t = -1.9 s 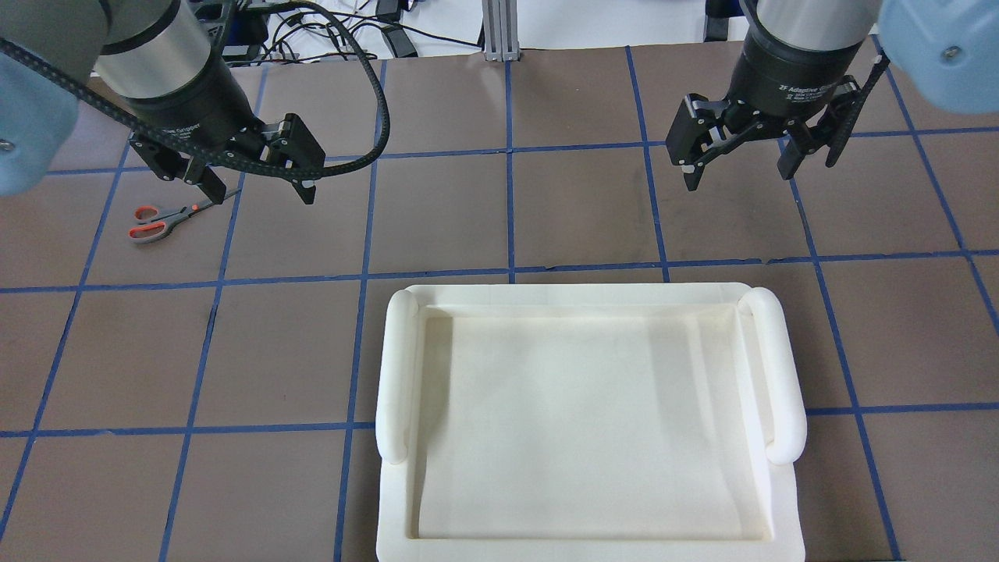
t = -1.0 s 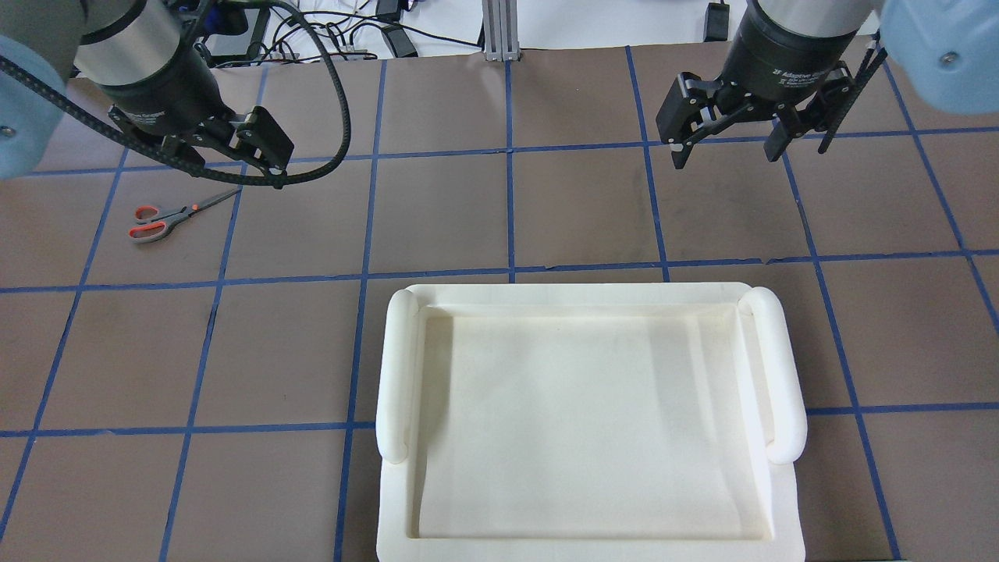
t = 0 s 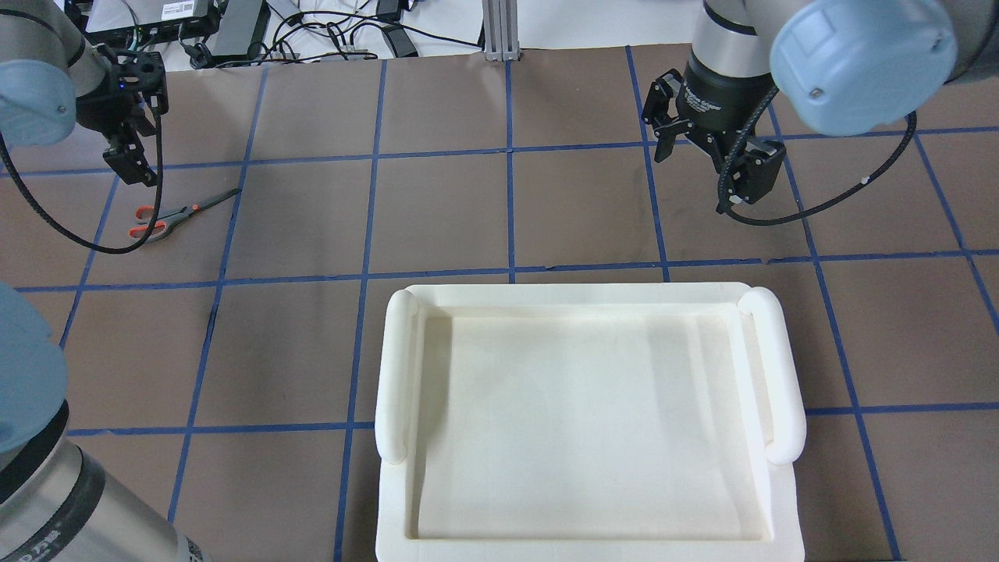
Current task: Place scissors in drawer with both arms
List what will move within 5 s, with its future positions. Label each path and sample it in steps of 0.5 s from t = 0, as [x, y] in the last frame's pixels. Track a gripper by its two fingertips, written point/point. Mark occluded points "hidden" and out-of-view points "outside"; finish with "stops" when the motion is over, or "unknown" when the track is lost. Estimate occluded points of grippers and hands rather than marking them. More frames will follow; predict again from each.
robot's left gripper: [153, 137]/[158, 182] [184, 158]/[176, 201] [181, 174]/[176, 214] [183, 188]/[178, 227] [182, 195]/[177, 232] [184, 199]/[180, 235] [186, 208]/[185, 229] [183, 205]/[182, 221] [181, 203]/[180, 210] [181, 194]/[180, 220] [182, 191]/[179, 229]
robot's right gripper: [668, 160]/[725, 206] [611, 192]/[647, 241] [574, 213]/[595, 263] [553, 232]/[564, 282] [550, 243]/[559, 291] [554, 250]/[561, 298] [555, 252]/[562, 299] [555, 267]/[561, 312] [550, 272]/[555, 316] stops

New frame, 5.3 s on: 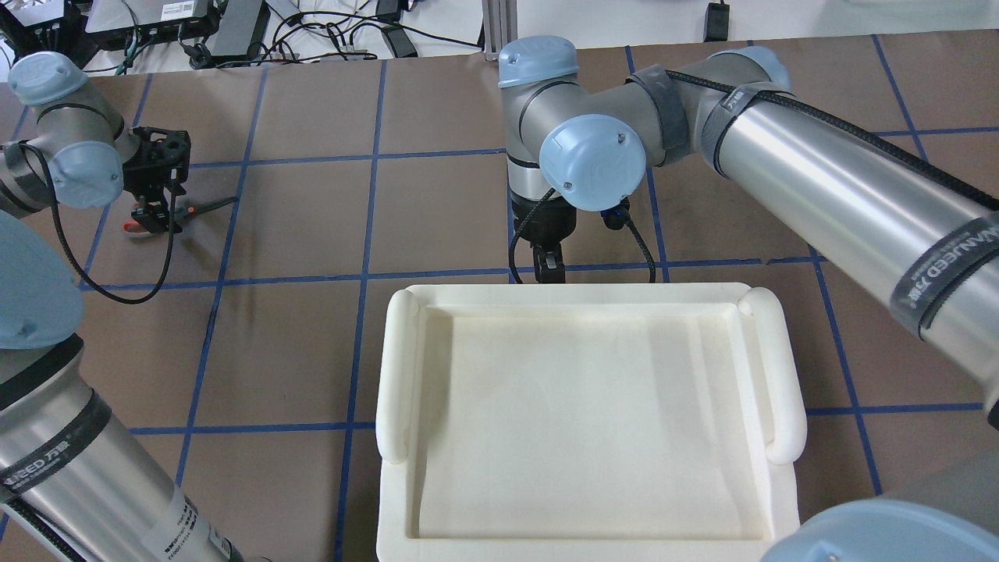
orange-handled scissors: [173, 215] [173, 215] [173, 215] [173, 217] [171, 213] [168, 199] [168, 179] [182, 166] [198, 155] [229, 158] [248, 164]
wooden drawer with white handle: hidden [567, 397] [565, 388] [562, 372] [559, 361] [558, 352] [558, 342] [559, 335] [557, 328] [557, 322] [559, 314]
robot's left gripper: [182, 195]/[179, 230] [180, 199]/[178, 231] [182, 206]/[180, 228] [182, 209]/[181, 225] [180, 207]/[179, 221] [175, 196]/[174, 210] [176, 173]/[174, 188] [194, 160]/[191, 176] [212, 150]/[208, 167] [244, 153]/[239, 170] [262, 158]/[257, 176]
robot's right gripper: [547, 274]/[554, 318] [543, 252]/[555, 296] [545, 241]/[558, 286] [540, 225]/[554, 270] [537, 218]/[551, 262] [534, 209]/[548, 253] [532, 201]/[546, 244] [534, 194]/[548, 237] [532, 188]/[546, 230] [532, 182]/[546, 225] [536, 171]/[551, 213]

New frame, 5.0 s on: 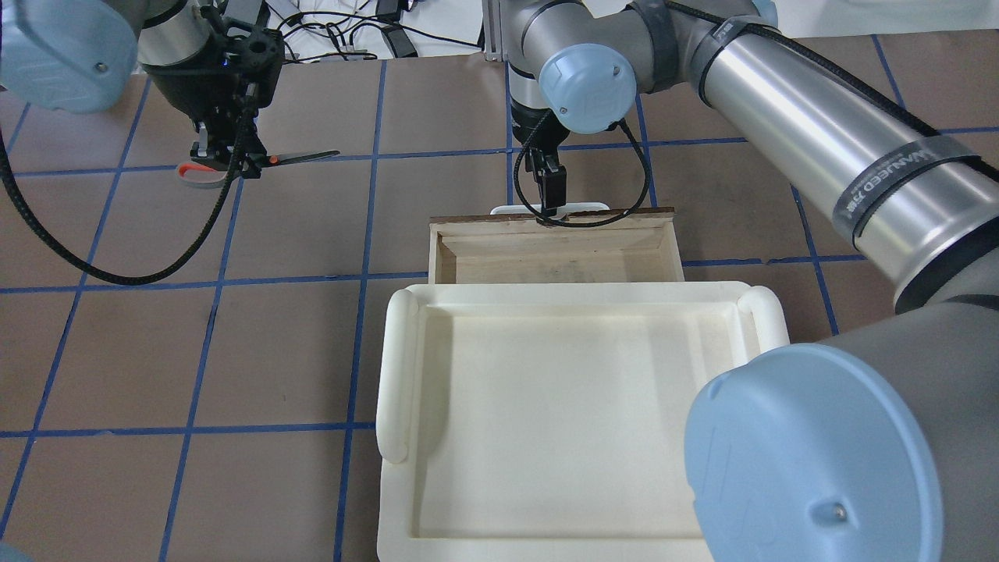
orange-handled scissors: [248, 164] [258, 168] [267, 172] [272, 182] [277, 191] [279, 196] [320, 198] [404, 198] [457, 212] [498, 231] [524, 253]
robot's left gripper: [261, 158]/[256, 176] [278, 162]/[275, 181] [274, 173]/[272, 193] [284, 181]/[282, 203] [287, 186]/[283, 207] [289, 191]/[285, 212] [310, 191]/[307, 212] [412, 192]/[412, 212] [478, 212]/[479, 231] [509, 226]/[511, 245] [526, 246]/[528, 265]
robot's right gripper: [536, 171]/[550, 213] [539, 170]/[555, 212] [543, 168]/[559, 210] [543, 167]/[559, 208] [546, 154]/[562, 197] [559, 111]/[595, 156] [615, 87]/[683, 119] [637, 94]/[722, 106] [648, 98]/[735, 102] [646, 96]/[732, 99] [653, 114]/[741, 117]

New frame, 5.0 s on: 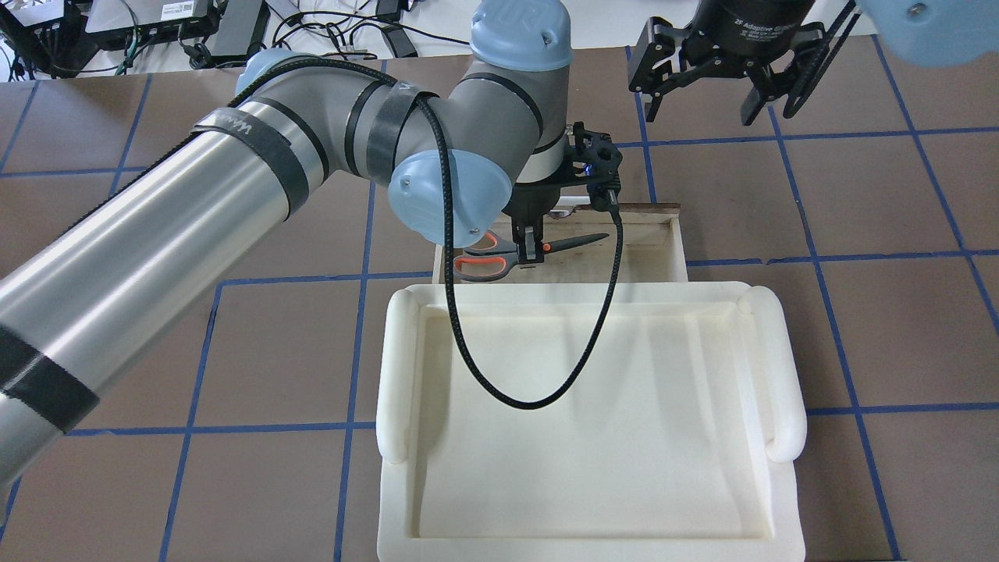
orange-handled scissors: [524, 253] [524, 260] [523, 268] [524, 274] stops
robot's left gripper: [526, 245]/[528, 264] [525, 259]/[527, 278] [525, 263]/[527, 282] [525, 271]/[527, 290] [526, 272]/[528, 291] [524, 266]/[528, 300] [523, 245]/[533, 301] [514, 195]/[535, 253] [445, 175]/[490, 224] [311, 165]/[384, 181] [226, 181]/[309, 178]
robot's right gripper: [652, 113]/[741, 117] [679, 129]/[770, 130] [682, 135]/[774, 135] [683, 137]/[775, 137] [684, 141]/[776, 141] stops

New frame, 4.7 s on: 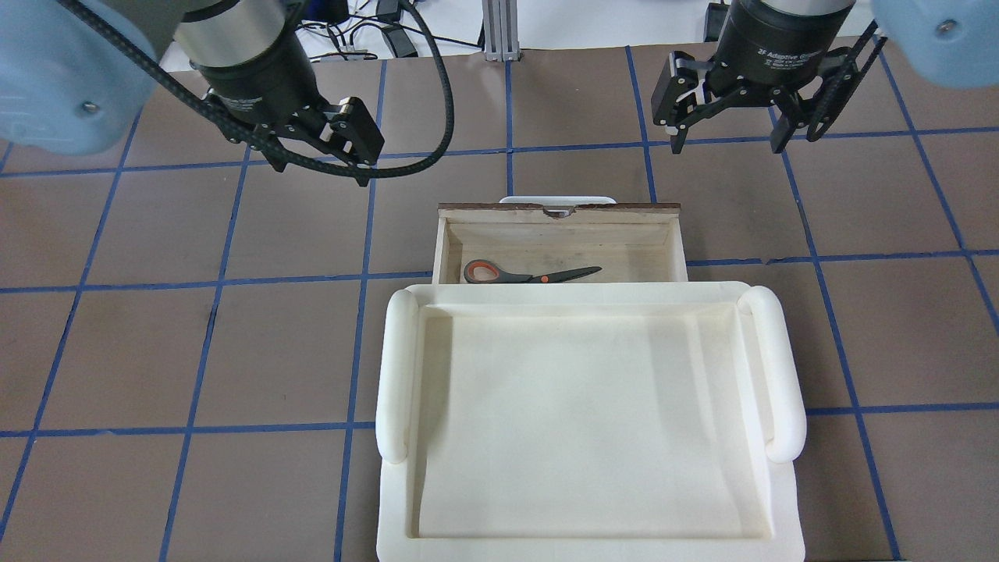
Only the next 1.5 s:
robot's left gripper: [255, 171]/[333, 178] [222, 189]/[306, 185] [221, 199]/[305, 196] [222, 199]/[306, 198]

